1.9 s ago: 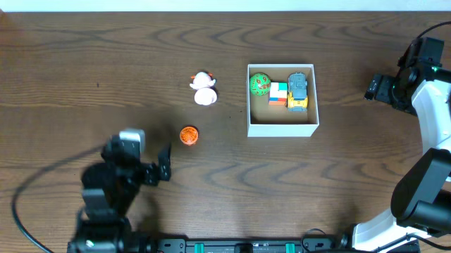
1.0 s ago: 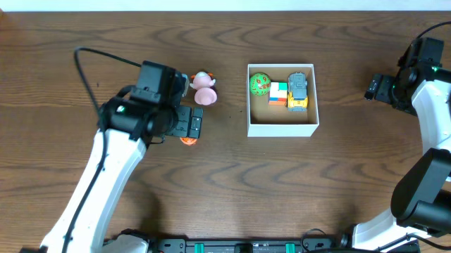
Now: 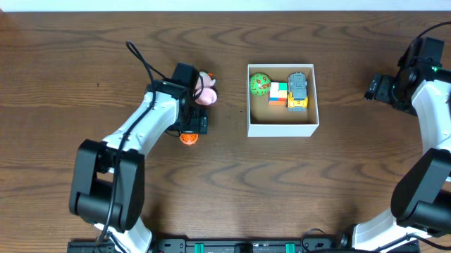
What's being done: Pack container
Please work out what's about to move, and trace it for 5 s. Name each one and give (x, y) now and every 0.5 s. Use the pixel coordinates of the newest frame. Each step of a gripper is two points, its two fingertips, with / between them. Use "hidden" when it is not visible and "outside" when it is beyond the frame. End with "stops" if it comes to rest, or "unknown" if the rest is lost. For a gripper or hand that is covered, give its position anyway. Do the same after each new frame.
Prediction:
robot's left gripper: (168, 128)/(199, 130) (171, 132)/(202, 133) (172, 137)/(203, 138) (173, 137)/(203, 137) (178, 137)/(198, 137) (180, 137)/(196, 137) (180, 128)/(197, 129) (233, 86)/(251, 91) (281, 82)/(299, 91) (286, 89)/(303, 96) (285, 93)/(302, 100)

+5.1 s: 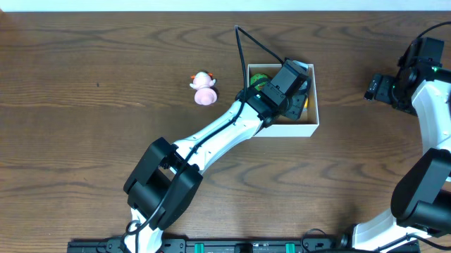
robot's left gripper: (285, 93)/(302, 100) (283, 96)/(300, 103) (279, 98)/(301, 107) (250, 75)/(284, 84) (191, 68)/(229, 71) (164, 71)/(199, 70) (177, 85)/(208, 86) (190, 86)/(220, 88) (197, 88)/(227, 88) (195, 94)/(224, 92) (190, 93)/(219, 91)

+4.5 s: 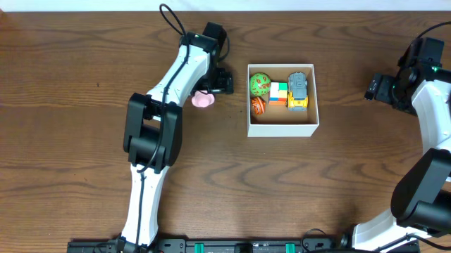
white duck toy with pink hat: (204, 91) (204, 90) (204, 89) (204, 88) (212, 83) (244, 89) (272, 108) (274, 112) (277, 116) stops
robot's left gripper: (195, 94)/(224, 92) (190, 93)/(219, 91) (196, 93)/(213, 91) (198, 94)/(209, 93) (200, 78)/(206, 78) (251, 88)/(257, 91) (270, 99)/(277, 105) (274, 88)/(287, 99) (247, 77)/(277, 98) (152, 78)/(197, 81) (140, 126)/(182, 122)

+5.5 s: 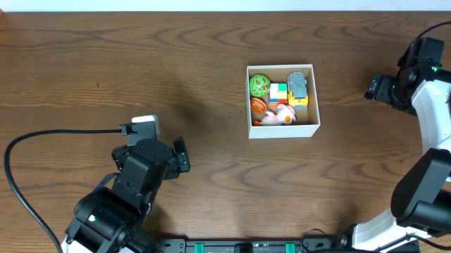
robot's left gripper: (139, 143)/(180, 139) (141, 140)/(180, 134) (131, 145)/(164, 138) (122, 144)/(157, 140) (117, 141)/(153, 137) (123, 145)/(158, 141) stops
robot's right gripper: (373, 93)/(407, 105) (373, 93)/(407, 105) (373, 93)/(407, 105) (373, 93)/(407, 105) (373, 93)/(407, 105) (373, 93)/(407, 105) (373, 93)/(407, 105) (373, 93)/(407, 105) (373, 93)/(407, 105) (366, 67)/(407, 77) (355, 89)/(401, 95)

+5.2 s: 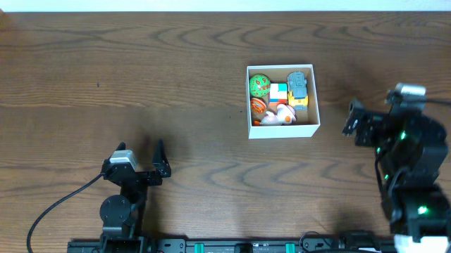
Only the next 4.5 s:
robot's right gripper: (352, 99)/(396, 105) (331, 122)/(370, 121) (331, 128)/(370, 126) (332, 135)/(371, 134) (327, 141)/(365, 139) stops

